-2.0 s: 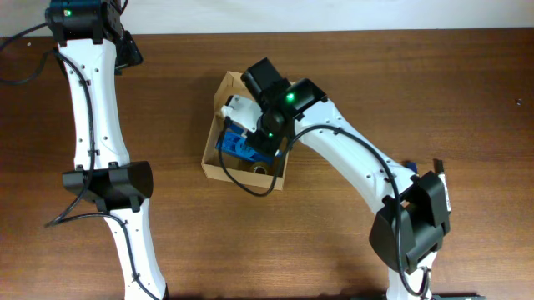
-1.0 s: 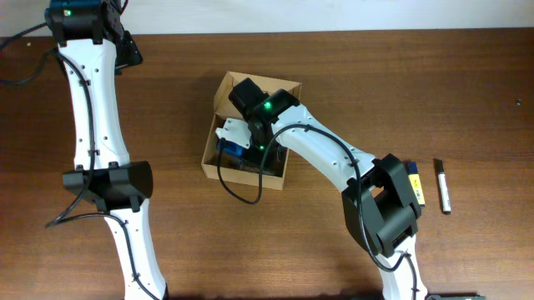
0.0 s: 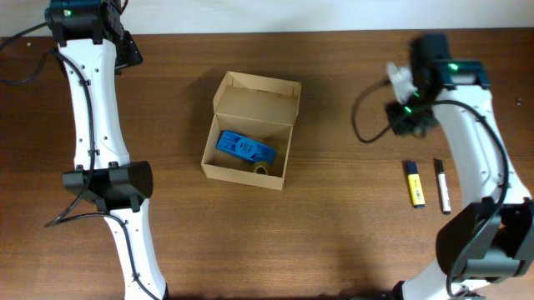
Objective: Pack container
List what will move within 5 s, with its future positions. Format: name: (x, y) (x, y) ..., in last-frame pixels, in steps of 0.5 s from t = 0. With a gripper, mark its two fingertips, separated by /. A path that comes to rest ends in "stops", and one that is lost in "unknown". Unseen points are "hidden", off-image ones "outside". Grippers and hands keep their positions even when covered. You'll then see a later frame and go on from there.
yellow highlighter with dark cap: (415, 184) (415, 184) (415, 184) (399, 168) (367, 134) (334, 100) (302, 110) (270, 141) (252, 158) stops
robot's right gripper: (398, 131)/(408, 128) (400, 178)/(422, 178) (404, 183)/(429, 182) (405, 192)/(417, 192) (405, 168)/(411, 169) (360, 87)/(365, 86) (251, 132)/(253, 127) (252, 154)/(253, 151) (250, 168)/(260, 134) (339, 89)/(375, 54) (473, 106)/(517, 109)

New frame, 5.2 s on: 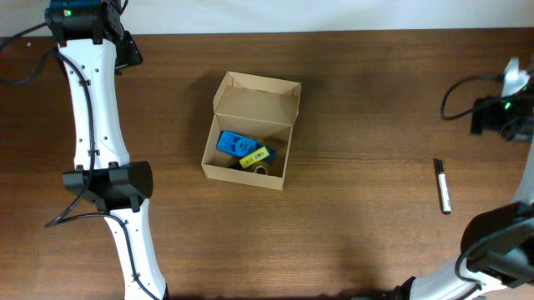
white marker with black cap: (442, 187) (442, 187) (442, 187) (442, 187) (438, 175) (422, 164) (360, 156) (299, 149) (258, 152) (247, 170) (246, 171)
robot's left gripper: (77, 77)/(122, 62) (77, 77)/(122, 62) (77, 77)/(122, 62) (77, 77)/(122, 62) (77, 77)/(122, 62) (77, 77)/(122, 63) (77, 77)/(122, 63) (77, 77)/(122, 63) (77, 77)/(122, 63) (77, 77)/(122, 63) (77, 66)/(121, 49)
robot's right gripper: (470, 131)/(509, 137) (430, 181)/(461, 187) (430, 172)/(460, 176) (430, 178)/(452, 180) (440, 179)/(441, 179) (431, 140)/(432, 140) (323, 93)/(323, 93) (252, 123)/(252, 123) (244, 150)/(244, 150) (238, 167)/(243, 147) (245, 158)/(257, 128)

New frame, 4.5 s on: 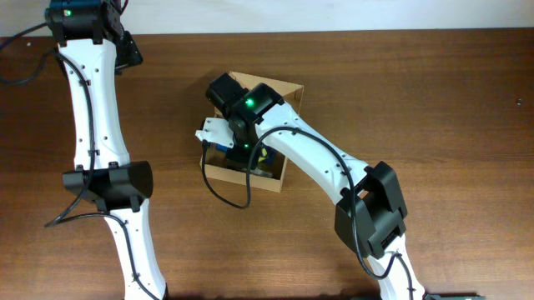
cardboard box with hinged lid: (252, 133) (251, 133) (251, 133) (251, 133) (251, 133) (270, 133) (269, 127) (269, 127) (269, 127) (269, 125) (271, 120)
blue rectangular plastic item: (245, 148) (245, 148) (245, 148) (245, 148) (245, 148) (264, 150) (263, 144) stops
yellow highlighter with dark cap: (249, 161) (249, 161) (249, 161) (249, 161) (249, 161) (270, 163) (269, 157) stops
white marker with black cap: (247, 170) (246, 171) (246, 171) (246, 171) (246, 171) (267, 172) (267, 167) stops
small tape roll: (260, 171) (260, 171) (260, 171) (260, 171) (260, 171) (284, 170) (286, 165) stops
robot's left gripper: (77, 77)/(122, 63) (77, 66)/(121, 49) (129, 73)/(159, 62) (175, 119)/(183, 117) (190, 145)/(201, 143) (214, 157)/(228, 155) (207, 134)/(207, 134) (215, 107)/(215, 107) (231, 102)/(231, 102) (240, 99)/(240, 99) (247, 78)/(247, 78)
robot's right gripper: (238, 167)/(243, 147) (245, 158)/(257, 128) (324, 90)/(357, 77) (321, 121)/(345, 119) (309, 128)/(332, 126) (312, 125)/(336, 123) (325, 119)/(328, 119) (330, 100)/(330, 100) (316, 124)/(316, 124) (307, 120)/(307, 120) (297, 107)/(297, 107)

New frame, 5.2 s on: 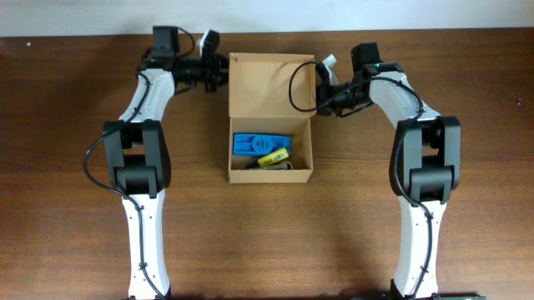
cardboard box with hinged lid: (271, 118) (262, 130) (262, 136) (266, 152) stops
robot's left gripper: (247, 67)/(247, 67) (252, 55)/(252, 55) (243, 72)/(243, 72) (232, 94)/(232, 94) (235, 115)/(235, 115) (220, 124)/(220, 124) (229, 171)/(229, 171) (231, 180)/(231, 180) (190, 110)/(193, 110) (103, 49)/(109, 48) outside
robot's right gripper: (296, 106)/(296, 106) (300, 91)/(300, 91) (297, 100)/(297, 100) (294, 98)/(294, 98) (297, 127)/(297, 127) (298, 145)/(298, 145) (305, 155)/(305, 155) (304, 162)/(304, 162) (321, 99)/(321, 99) (406, 31)/(406, 31) outside

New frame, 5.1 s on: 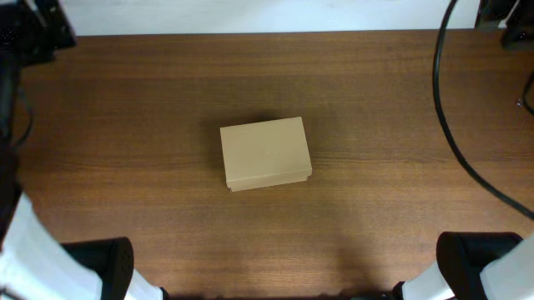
robot's left gripper: outside outside/(68, 27) outside/(71, 34) outside/(70, 34) outside/(70, 35) outside/(70, 35) outside/(70, 35) outside/(70, 35) outside/(70, 35) outside/(76, 87) (84, 177)/(141, 168)
robot's right gripper: outside outside outside (476, 6)/outside (410, 131)/(468, 126) (379, 189)/(425, 185) (373, 196)/(416, 192) stops

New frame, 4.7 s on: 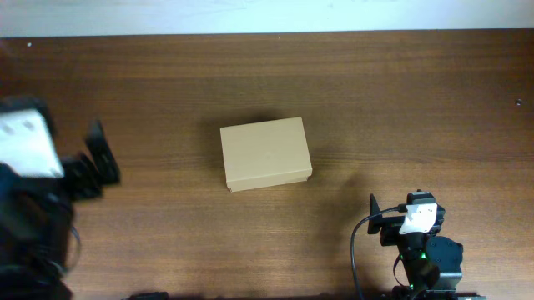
robot's left gripper: (34, 145)/(104, 132) (111, 182)/(161, 177) (135, 201)/(179, 198) stops

